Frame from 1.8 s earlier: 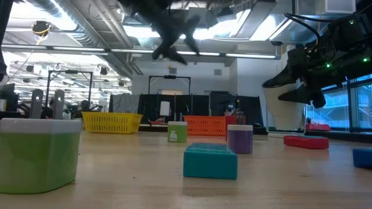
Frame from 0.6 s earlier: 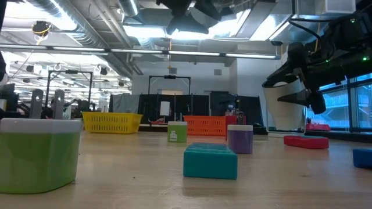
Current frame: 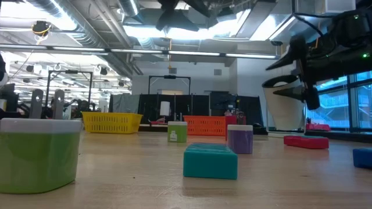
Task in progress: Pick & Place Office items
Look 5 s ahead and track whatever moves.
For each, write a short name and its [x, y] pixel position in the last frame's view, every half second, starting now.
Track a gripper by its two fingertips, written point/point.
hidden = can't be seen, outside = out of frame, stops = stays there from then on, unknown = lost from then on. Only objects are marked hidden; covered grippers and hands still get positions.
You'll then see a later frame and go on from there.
small teal block: [312, 140] [312, 140] [312, 140] [312, 140] [312, 140] [312, 140] [311, 140] [294, 133] [254, 114] [215, 96] [204, 107]
robot's left gripper: [198, 30]/[209, 17] [190, 23]/[202, 9] [189, 24]/[200, 11] [176, 31]/[186, 21] [152, 24]/[162, 16] [147, 22]/[156, 17] stops
robot's right gripper: [265, 70]/[272, 92] [266, 58]/[269, 83] [265, 57]/[267, 82] [267, 74]/[280, 88] [273, 105]/[294, 113] [291, 140]/[313, 140] [297, 145]/[312, 145] [274, 128]/[285, 129] [210, 54]/[219, 57] [195, 55]/[203, 58] [196, 109]/[204, 109]

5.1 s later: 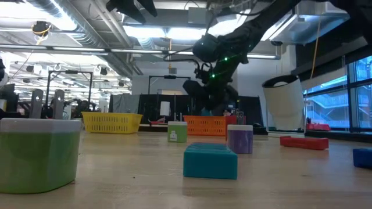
flat red case: [304, 142] [304, 142] [304, 142] [304, 142] [304, 142] [299, 140] [293, 137] [287, 135] [234, 69] [208, 49] [202, 63]
robot's left gripper: [145, 23]/[156, 17] [146, 23]/[156, 16] [142, 27]/[152, 20] [137, 30]/[145, 25] [137, 30]/[145, 25] [137, 30]/[145, 25] [137, 30]/[144, 26] [135, 31]/[142, 27] [132, 32]/[139, 30] stops
robot's right gripper: [198, 112]/[205, 112] [196, 115]/[207, 115] [207, 92]/[222, 99] [259, 96]/[274, 100] [277, 134]/[296, 134] [283, 140]/[302, 141] [292, 152]/[312, 151] [287, 147]/[300, 147] [218, 65]/[229, 71] [191, 19]/[200, 25] [207, 88]/[215, 90]

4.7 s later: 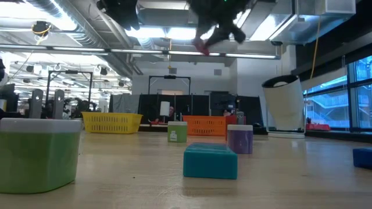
flat red case: [201, 47] [202, 74] [204, 102] [205, 118] hidden hidden hidden hidden hidden hidden hidden
robot's right gripper: [194, 45]/[202, 49] [203, 96]/[212, 98] [200, 116]/[209, 117] [196, 116]/[209, 118] [197, 88]/[210, 94] [268, 75]/[272, 76] outside outside outside outside [320, 128]/[326, 126]

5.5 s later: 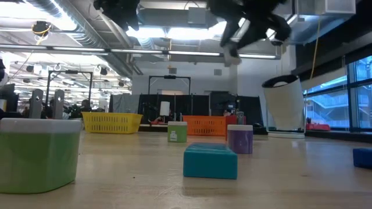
gray stapler: [231, 54] [204, 21] hidden hidden [219, 109] [218, 113] hidden hidden hidden hidden hidden
robot's left gripper: [128, 31]/[138, 31] [129, 33]/[138, 32] [129, 32]/[138, 32] [127, 29]/[136, 31] [131, 27]/[142, 28] [135, 28]/[145, 28] stops
robot's right gripper: [223, 46]/[234, 50] [188, 12]/[196, 18] outside [201, 62]/[207, 65] [212, 99]/[219, 100] [211, 108]/[219, 109] [207, 95]/[219, 99] [235, 70]/[248, 87] [355, 64]/[342, 89] outside outside

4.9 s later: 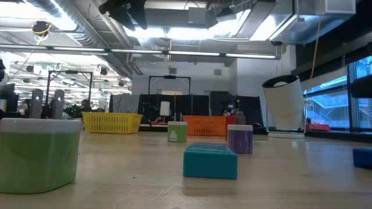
small red box: hidden hidden hidden hidden hidden hidden [234, 50] [218, 34] [201, 19] [204, 47] [212, 86]
robot's left gripper: [135, 31]/[146, 29] [135, 32]/[146, 30] [136, 32]/[146, 30] [136, 32]/[146, 30] [136, 32]/[146, 30] [136, 32]/[146, 29] [138, 29]/[148, 26] [140, 27]/[149, 22] [140, 27]/[150, 21] [140, 26]/[150, 21] [137, 24]/[147, 22]
robot's right gripper: outside outside outside outside outside [266, 61]/[273, 65] [214, 36]/[223, 44] outside/[201, 5] outside/[201, 10] [204, 52]/[212, 59] [205, 83]/[213, 86]

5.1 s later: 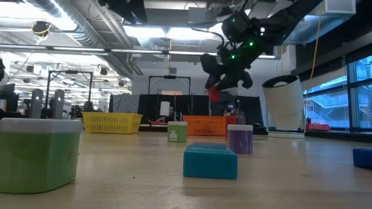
small red box: [214, 93] [217, 111] hidden hidden hidden hidden hidden hidden hidden hidden hidden
robot's left gripper: [136, 24]/[146, 23] [134, 28]/[145, 27] [134, 28]/[144, 27] [134, 28]/[144, 27] [136, 31]/[146, 29] [136, 31]/[146, 29] [136, 31]/[146, 28] [138, 31]/[149, 26] [139, 31]/[150, 26] [141, 30]/[151, 23] [142, 26]/[152, 19]
robot's right gripper: [206, 87]/[214, 90] [208, 109]/[214, 109] [207, 114]/[216, 113] [207, 97]/[218, 98] [244, 91]/[262, 95] [308, 102]/[339, 104] [359, 122]/outside [368, 169]/outside outside outside outside

